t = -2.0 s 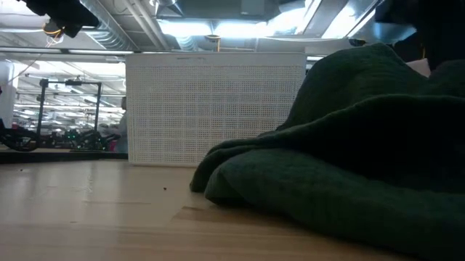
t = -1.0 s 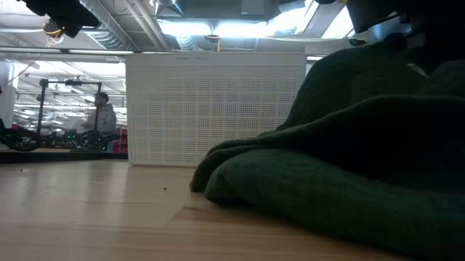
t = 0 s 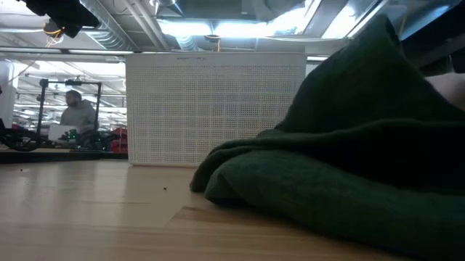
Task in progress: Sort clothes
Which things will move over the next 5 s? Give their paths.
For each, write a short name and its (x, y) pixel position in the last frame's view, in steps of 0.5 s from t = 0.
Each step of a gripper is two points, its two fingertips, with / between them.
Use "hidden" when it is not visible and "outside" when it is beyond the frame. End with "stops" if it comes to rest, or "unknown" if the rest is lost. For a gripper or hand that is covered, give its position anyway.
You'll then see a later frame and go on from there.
light grey garment: (267, 3) (254, 5) (244, 7) (241, 9) hidden (228, 35) hidden hidden hidden hidden hidden

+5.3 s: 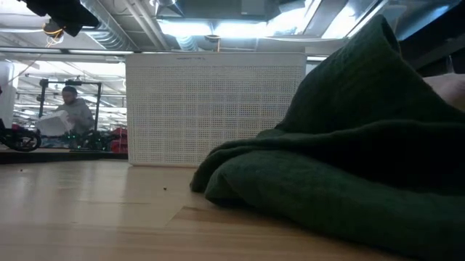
pale pink garment: (447, 93) (447, 93) (434, 71) (403, 29) hidden (267, 23) (197, 101) (174, 145) (174, 146) (166, 116) (150, 58)
maroon garment: hidden hidden hidden (429, 42) (395, 49) (366, 79) (350, 109) (341, 116) stops
dark green garment: (360, 151) (360, 151) (360, 151) (358, 151) (353, 156) (350, 169) (349, 177) stops
robot's right gripper: (453, 21)/(459, 33) (448, 89)/(450, 88) (443, 59)/(443, 59) outside outside outside (165, 55)/(173, 60) (126, 44)/(148, 60) (150, 119)/(164, 116) (156, 112)/(157, 112) outside

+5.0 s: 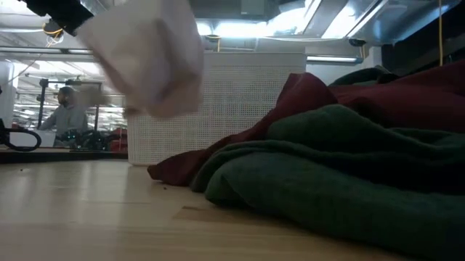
pale pink garment: (149, 54) (209, 18) (221, 24) (215, 30) (230, 41) (228, 55) (228, 55) (228, 55) (228, 55) hidden hidden
maroon garment: (341, 116) (341, 116) (341, 116) (341, 116) (341, 116) (341, 116) (341, 116) (341, 116) (341, 116) (341, 121) (332, 112)
robot's right gripper: outside outside outside outside outside (239, 7)/(249, 8) outside outside (306, 68)/(302, 64) (297, 105)/(293, 101) (313, 121)/(313, 120)

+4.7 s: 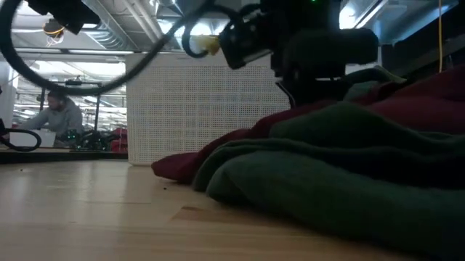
maroon garment: (341, 125) (325, 104) (308, 83) (233, 55) (196, 29) (229, 17) (227, 35) (224, 49) stops
dark green garment: (350, 177) (350, 174) (350, 172) (350, 169) stops
robot's right gripper: (307, 118)/(302, 113) (301, 94)/(301, 94) outside outside outside outside outside (221, 37)/(223, 37) outside outside outside

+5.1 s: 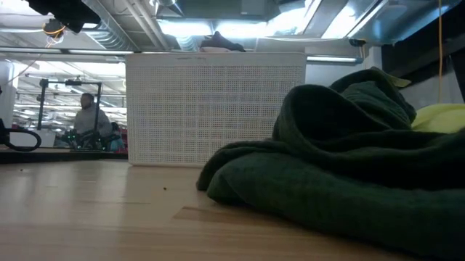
beige patterned sock: hidden hidden hidden hidden (318, 36) (226, 14) (182, 7) hidden hidden hidden hidden
robot's right gripper: outside outside/(435, 74) (447, 118)/(420, 115) (436, 114)/(435, 114) outside outside outside outside outside outside outside/(450, 104)

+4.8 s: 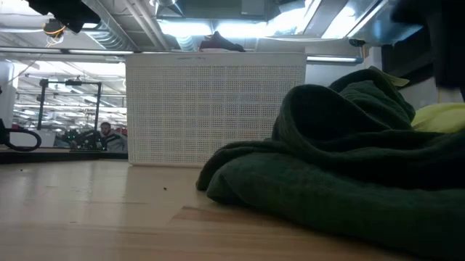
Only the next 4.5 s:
robot's right gripper: (462, 35)/(415, 59) outside outside outside/(460, 55) outside outside outside outside outside outside

